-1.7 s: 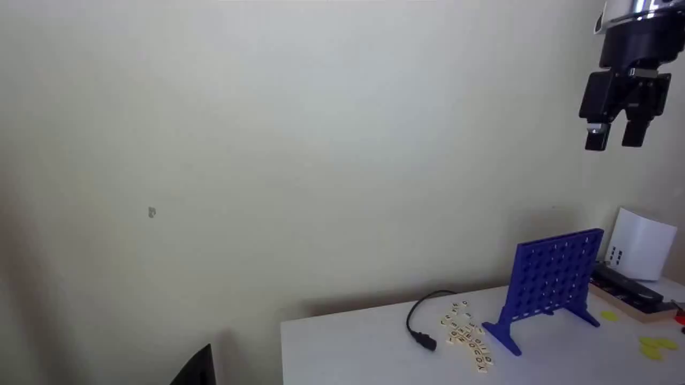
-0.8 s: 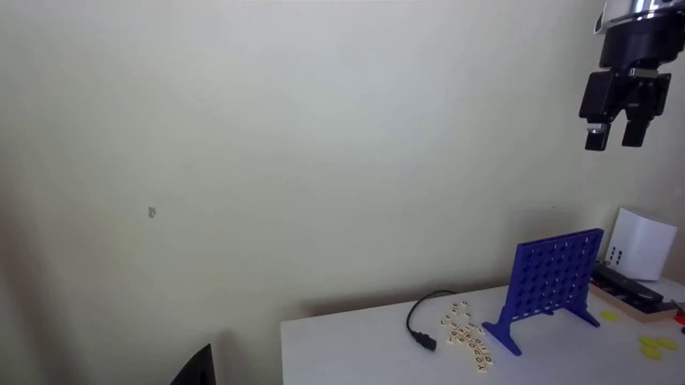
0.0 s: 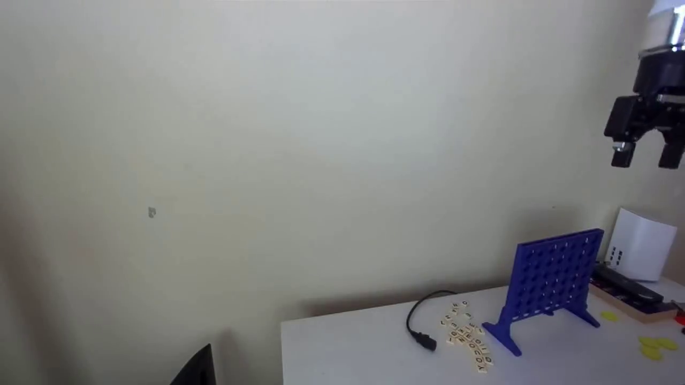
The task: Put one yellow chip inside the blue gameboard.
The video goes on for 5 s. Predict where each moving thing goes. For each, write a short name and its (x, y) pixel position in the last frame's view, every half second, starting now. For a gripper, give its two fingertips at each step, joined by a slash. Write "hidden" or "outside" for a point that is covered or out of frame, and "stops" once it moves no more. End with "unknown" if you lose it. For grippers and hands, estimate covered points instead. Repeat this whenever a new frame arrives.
gripper: (666, 167)/(621, 167) (671, 188)/(623, 185) outside/(665, 220) outside/(684, 229) outside/(680, 235) outside/(655, 255) (683, 269)/(647, 276) (682, 269)/(646, 275) (684, 288)/(646, 292) (671, 308)/(637, 310) (679, 327)/(645, 329)

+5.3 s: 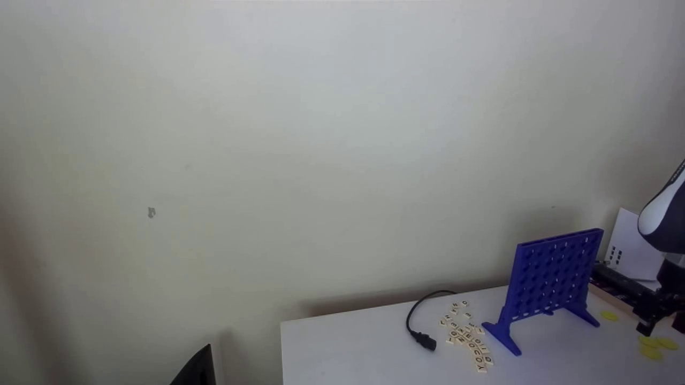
gripper: (678, 330)/(645, 333) (660, 336)/(630, 343) (647, 341)/(620, 351) (642, 343)/(617, 354) (648, 341)/(623, 353) (646, 341)/(622, 354) (646, 341)/(622, 353) (643, 337)/(618, 347) (649, 340)/(624, 350) (648, 342)/(626, 354) (655, 344)/(634, 357)

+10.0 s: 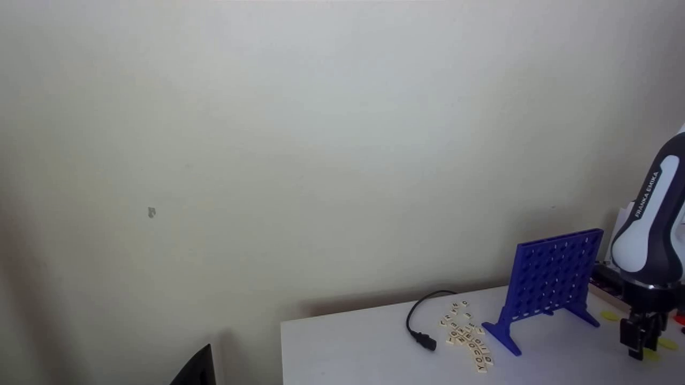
yellow chip: (650, 354) (650, 355) (651, 348) (653, 336) (656, 325) (642, 303) (629, 282) (628, 269) (628, 257) (629, 250) (629, 248)
gripper: (649, 349)/(636, 358) (647, 347)/(639, 353) (646, 347)/(638, 353) (650, 342)/(641, 347) (658, 323)/(648, 327) (639, 294)/(628, 297) (626, 274)/(616, 277) (627, 263)/(617, 266) (627, 252)/(617, 254) (630, 243)/(620, 244) (630, 243)/(620, 244)

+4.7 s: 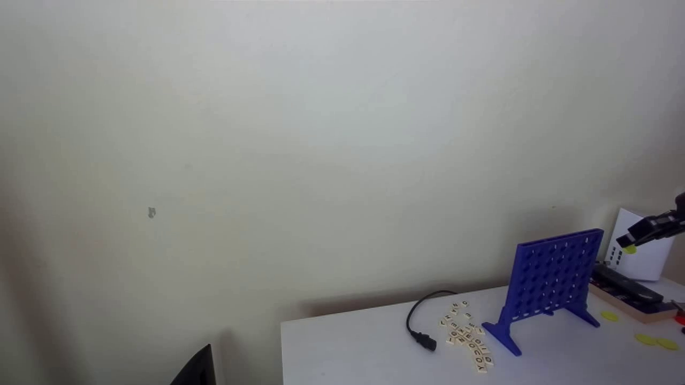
yellow chip: (629, 248) (629, 248) (629, 246) (632, 239) (628, 233) (622, 227) (615, 221) (610, 221) (606, 221) stops
gripper: (630, 243)/(620, 244) (630, 243)/(620, 244) (630, 242)/(619, 243) (634, 232)/(624, 234) (628, 229)/(620, 231) (623, 219)/(615, 221) (618, 216)/(610, 217) (612, 215)/(605, 216) (607, 217)/(600, 217) stops

